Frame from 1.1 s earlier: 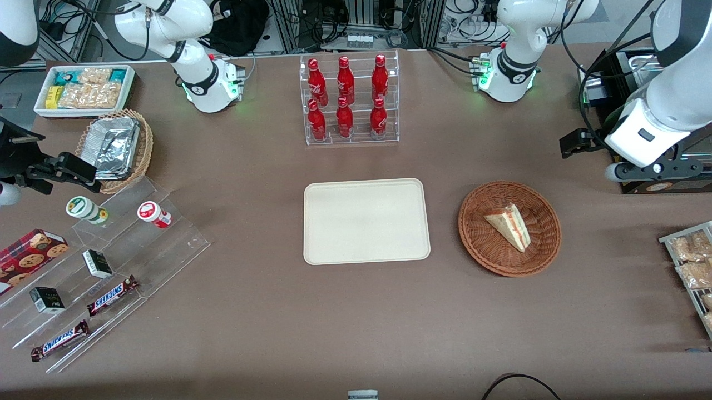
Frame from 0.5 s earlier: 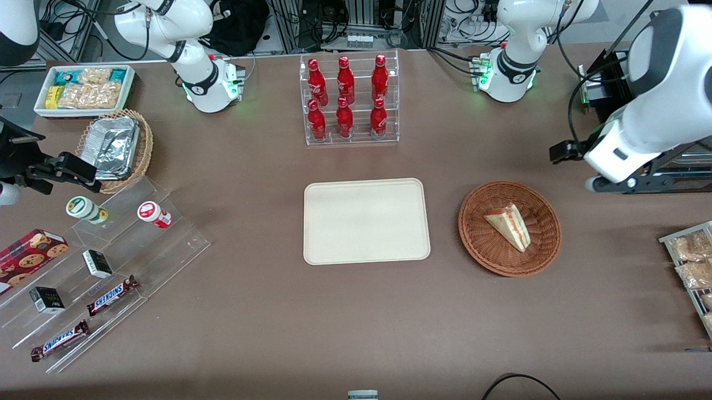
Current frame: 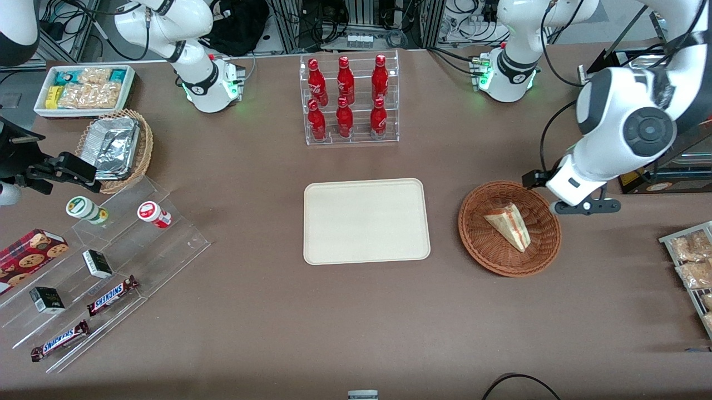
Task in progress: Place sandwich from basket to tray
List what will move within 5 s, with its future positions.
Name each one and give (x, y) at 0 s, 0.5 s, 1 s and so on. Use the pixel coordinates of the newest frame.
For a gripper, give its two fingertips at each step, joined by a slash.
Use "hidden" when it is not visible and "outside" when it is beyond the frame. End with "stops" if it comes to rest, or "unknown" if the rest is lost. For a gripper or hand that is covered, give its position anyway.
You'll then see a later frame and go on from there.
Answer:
wrapped triangular sandwich: (510, 227) (510, 227) (510, 227) (510, 227) (510, 227) (510, 226) (511, 220) (466, 227) (408, 232) (389, 230) (370, 227)
gripper: (530, 186)/(566, 184) (513, 203)/(545, 196) (504, 214)/(529, 197) (499, 222)/(520, 203) (496, 224)/(517, 205) (502, 222)/(510, 215) (508, 211)/(514, 207) (461, 212)/(468, 210) (407, 216)/(413, 215) (377, 217)/(382, 216) (364, 213)/(369, 212)

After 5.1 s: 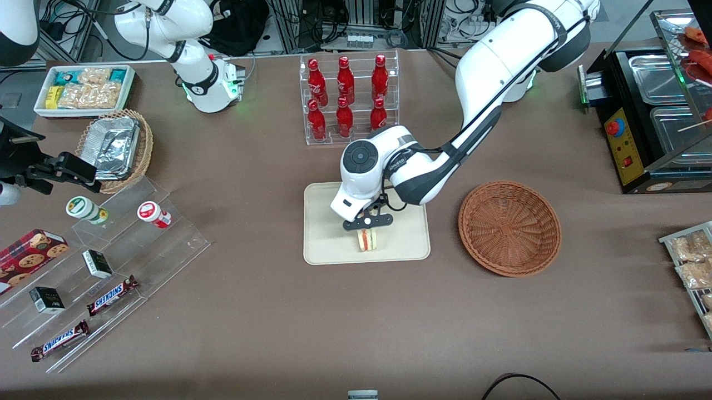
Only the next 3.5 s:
gripper: (362, 213)/(367, 212) (359, 212)/(365, 211) (348, 213)/(370, 209) (350, 209)/(382, 202) (384, 203)/(418, 191) (439, 217)/(475, 204) (481, 201)/(519, 191) (523, 166)/(564, 163)

